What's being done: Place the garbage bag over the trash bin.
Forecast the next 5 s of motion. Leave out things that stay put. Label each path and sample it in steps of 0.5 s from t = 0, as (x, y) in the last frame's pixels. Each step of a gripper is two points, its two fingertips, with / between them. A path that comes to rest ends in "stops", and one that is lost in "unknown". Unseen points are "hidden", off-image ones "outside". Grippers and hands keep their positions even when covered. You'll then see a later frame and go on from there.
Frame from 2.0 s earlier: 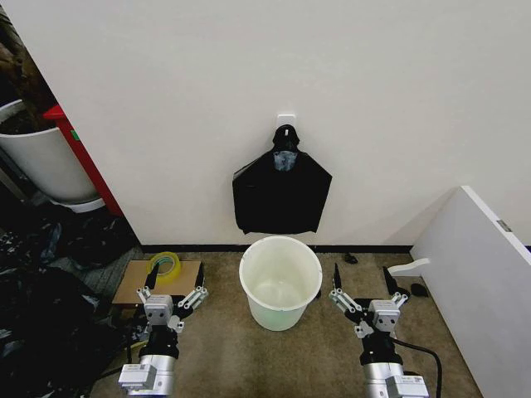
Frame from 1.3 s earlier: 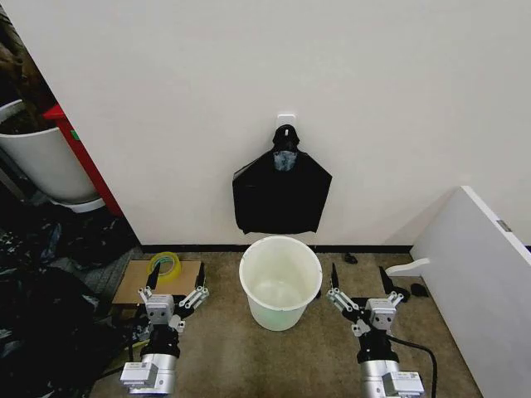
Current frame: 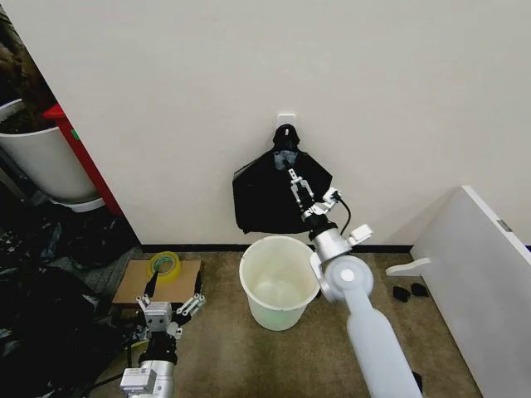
black garbage bag: (281, 190) (281, 190) (281, 190) (281, 190) (283, 190) (283, 192) (285, 198) (286, 204) (286, 206) stops
robot's right gripper: (292, 178)/(286, 163) (287, 172)/(280, 159) (289, 164)/(284, 155) (287, 160)/(287, 159) (289, 176)/(289, 176) (285, 225)/(285, 225) (280, 267)/(280, 267) (278, 282)/(278, 282) (274, 299)/(274, 299) (271, 303)/(271, 303) (272, 307)/(272, 307)

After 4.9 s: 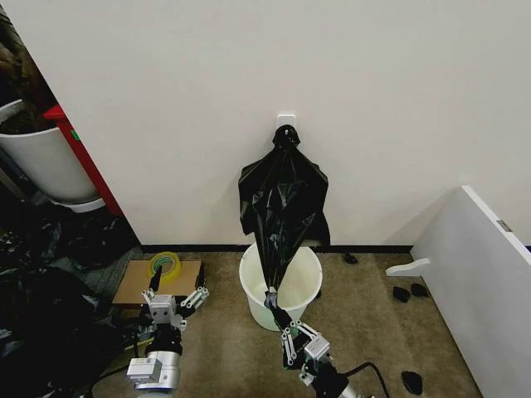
black garbage bag: (283, 209) (284, 208) (285, 208) (286, 206) (288, 201) (288, 200) (288, 200) (286, 197) (284, 193) (279, 191) (276, 190)
robot's left gripper: (162, 269)/(201, 268) (163, 270)/(201, 268) (163, 270)/(201, 269) (170, 258)/(208, 260) (213, 219)/(249, 233) (247, 194)/(279, 207) (263, 196)/(287, 204) (264, 199)/(271, 201) (254, 192)/(254, 192) (250, 181)/(250, 181) (247, 183)/(247, 183)
robot's right gripper: (271, 306)/(271, 306) (272, 312)/(271, 312) (268, 317)/(267, 317) (285, 279)/(285, 279) (284, 254)/(283, 254) (286, 253)/(285, 253) (286, 251)/(286, 251) (289, 249)/(289, 249) (290, 247)/(289, 247) (328, 244)/(305, 248) (324, 233)/(298, 234)

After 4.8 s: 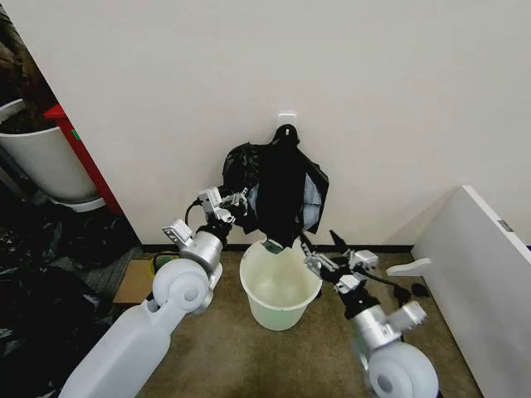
black garbage bag: (276, 190) (277, 191) (277, 191) (279, 193) (285, 197) (289, 199) stops
robot's left gripper: (247, 183)/(247, 183) (246, 183)/(247, 183) (247, 184)/(247, 184) (243, 185)/(243, 185) (234, 198)/(243, 196) (246, 206)/(275, 218) (247, 200)/(273, 210) (254, 202)/(260, 204) (245, 200)/(245, 200) (232, 193)/(243, 200) (252, 193)/(274, 217)
robot's right gripper: (329, 231)/(304, 232) (325, 222)/(304, 221) (314, 214)/(305, 214) (314, 211)/(314, 211) (314, 212)/(313, 212) (313, 208)/(312, 208) (314, 205)/(314, 205) (314, 204)/(314, 204) stops

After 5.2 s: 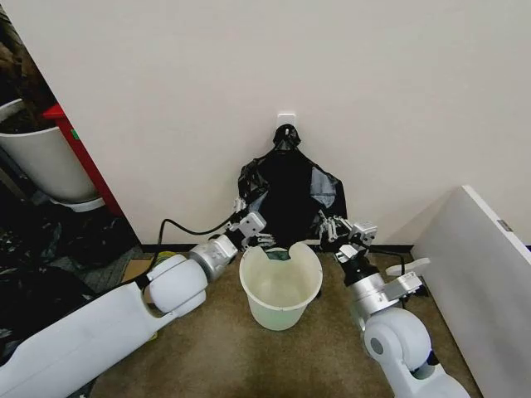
black garbage bag: (291, 198) (290, 197) (287, 195) (283, 200) (287, 222) (287, 243) (287, 254) (288, 258) (285, 262) (280, 274) (279, 281)
robot's left gripper: (257, 196)/(280, 223) (251, 199)/(261, 209) (246, 193)/(246, 193) (237, 194)/(237, 194) (243, 216)/(243, 216) (248, 245)/(248, 245) (257, 233)/(257, 233) (251, 242)/(252, 242) (236, 260)/(236, 260) (221, 283)/(221, 283) (219, 299)/(219, 299)
robot's right gripper: (318, 200)/(317, 200) (319, 199)/(319, 199) (320, 199)/(319, 199) (323, 206)/(322, 206) (324, 228)/(324, 228) (321, 245)/(321, 245) (325, 230)/(325, 230) (325, 252)/(325, 252) (327, 271)/(327, 271) (330, 293)/(330, 293) (332, 318)/(331, 318)

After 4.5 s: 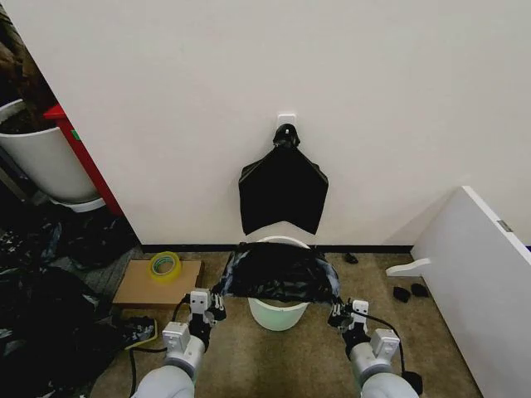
black garbage bag: (280, 274) (279, 281) (279, 288) (279, 293) (280, 294) (278, 295) (278, 295) (278, 295) (277, 295) (271, 295) (265, 294)
robot's left gripper: (221, 283)/(221, 283) (219, 299)/(219, 299) (221, 286)/(221, 286) (210, 288)/(223, 289) (200, 303)/(230, 305) (186, 292)/(221, 292) (182, 294)/(219, 295) (177, 299)/(217, 304) (175, 323)/(216, 328) stops
robot's right gripper: (330, 293)/(330, 293) (332, 318)/(331, 318) (333, 304)/(333, 304) (339, 310)/(330, 310) (353, 312)/(327, 315) (356, 305)/(320, 314) (345, 255)/(320, 270) (317, 238)/(299, 253) (293, 237)/(279, 253) (283, 239)/(278, 245) (279, 245)/(279, 245)

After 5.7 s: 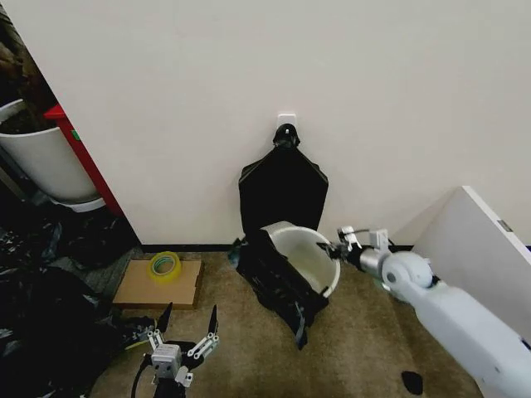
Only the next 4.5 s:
black garbage bag: (277, 284) (262, 280) (256, 282) (254, 284) (253, 286) (252, 289) (252, 289) (256, 290) (259, 289) (261, 288)
pale green trash bin: (297, 272) (290, 279) (284, 285) (282, 287) (280, 290) stops
robot's left gripper: (173, 306)/(214, 308) (176, 301)/(216, 303) (173, 303)/(214, 305) (173, 304)/(214, 305) (175, 302)/(215, 304) (182, 303)/(220, 304) (184, 305)/(222, 305) (189, 304)/(226, 304) (208, 290)/(241, 292) (213, 294)/(244, 293)
robot's right gripper: (319, 243)/(318, 243) (320, 255)/(319, 255) (315, 266)/(315, 266) (311, 274)/(311, 274) (325, 267)/(314, 265) (287, 261)/(255, 272) (257, 275)/(236, 287) (254, 275)/(252, 276) (275, 269)/(275, 269) (278, 269)/(278, 269)

